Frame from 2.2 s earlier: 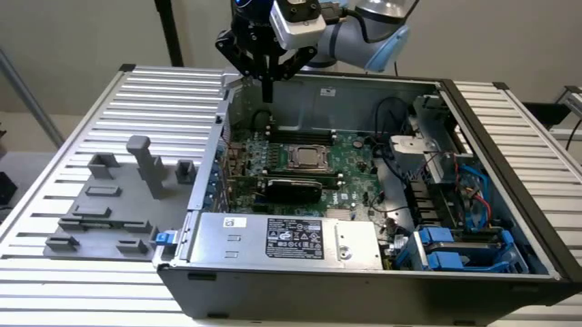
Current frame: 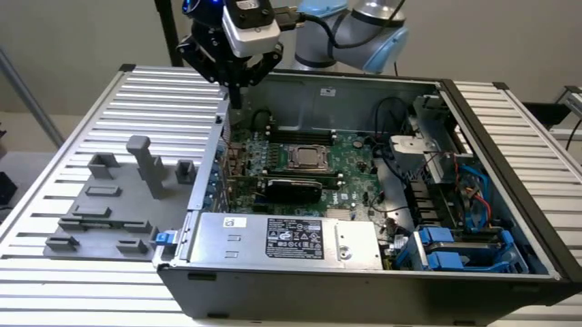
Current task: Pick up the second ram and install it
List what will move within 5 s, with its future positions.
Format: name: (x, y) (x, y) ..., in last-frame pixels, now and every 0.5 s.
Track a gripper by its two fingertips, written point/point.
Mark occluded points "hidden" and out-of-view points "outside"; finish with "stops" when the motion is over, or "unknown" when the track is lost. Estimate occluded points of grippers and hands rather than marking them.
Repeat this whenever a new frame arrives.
gripper: (238, 106)/(238, 106) (223, 108)/(222, 108) (206, 110)/(206, 110) (190, 111)/(190, 111) (173, 112)/(173, 112) (157, 114)/(157, 114) (140, 115)/(140, 115) (123, 117)/(123, 117) (106, 119)/(106, 119) (89, 124)/(89, 124) (75, 131)/(75, 131)

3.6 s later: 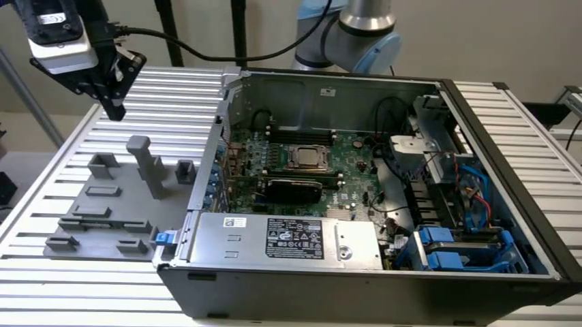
gripper: (120, 117)/(120, 117) (103, 120)/(102, 120) (86, 125)/(86, 125) (73, 133)/(73, 133) (68, 137)/(67, 136) stops

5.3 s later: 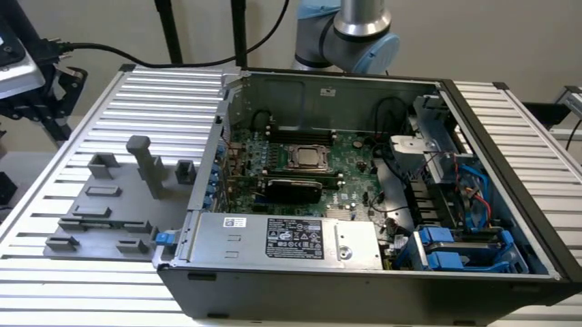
gripper: (66, 136)/(65, 136) (65, 137)/(65, 137) (64, 137)/(64, 137) (63, 138)/(62, 138) (61, 138)/(61, 138) (60, 139)/(59, 139) (58, 140)/(58, 140) (57, 141)/(56, 141) stops

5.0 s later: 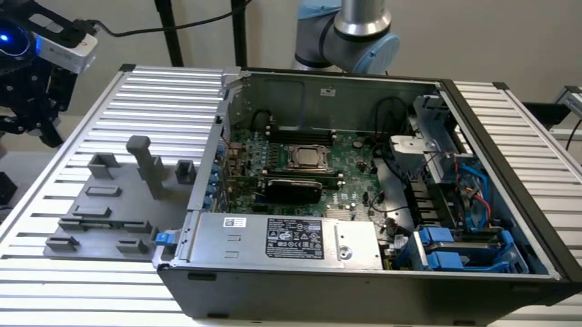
gripper: (55, 143)/(54, 143) (54, 144)/(54, 144) (54, 145)/(54, 146) (55, 148)/(55, 148) (57, 151)/(56, 152) (58, 157)/(58, 157) (59, 161)/(59, 162) (62, 164)/(57, 170) (65, 167)/(56, 178) (70, 171)/(62, 182) (79, 175)/(71, 186)

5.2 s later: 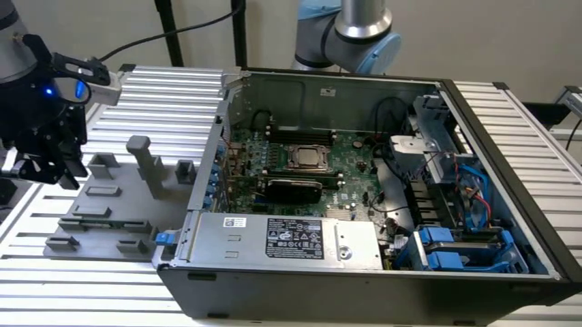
gripper: (81, 177)/(73, 188) (85, 181)/(77, 192) (87, 185)/(80, 196) (90, 189)/(83, 200) (92, 193)/(86, 204) (95, 196)/(88, 207) (97, 200)/(91, 211) (100, 203)/(93, 214) (102, 207)/(96, 218) (104, 210)/(98, 221) (106, 213)/(101, 224)

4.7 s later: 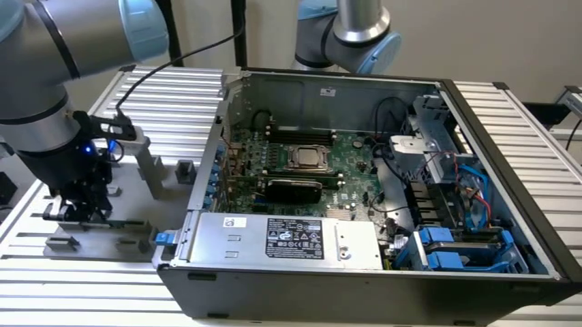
gripper: (105, 211)/(99, 222) (107, 214)/(102, 225) (109, 217)/(104, 228) (111, 219)/(106, 230) (112, 219)/(107, 230) (112, 219)/(107, 230) (111, 221)/(108, 229) stops

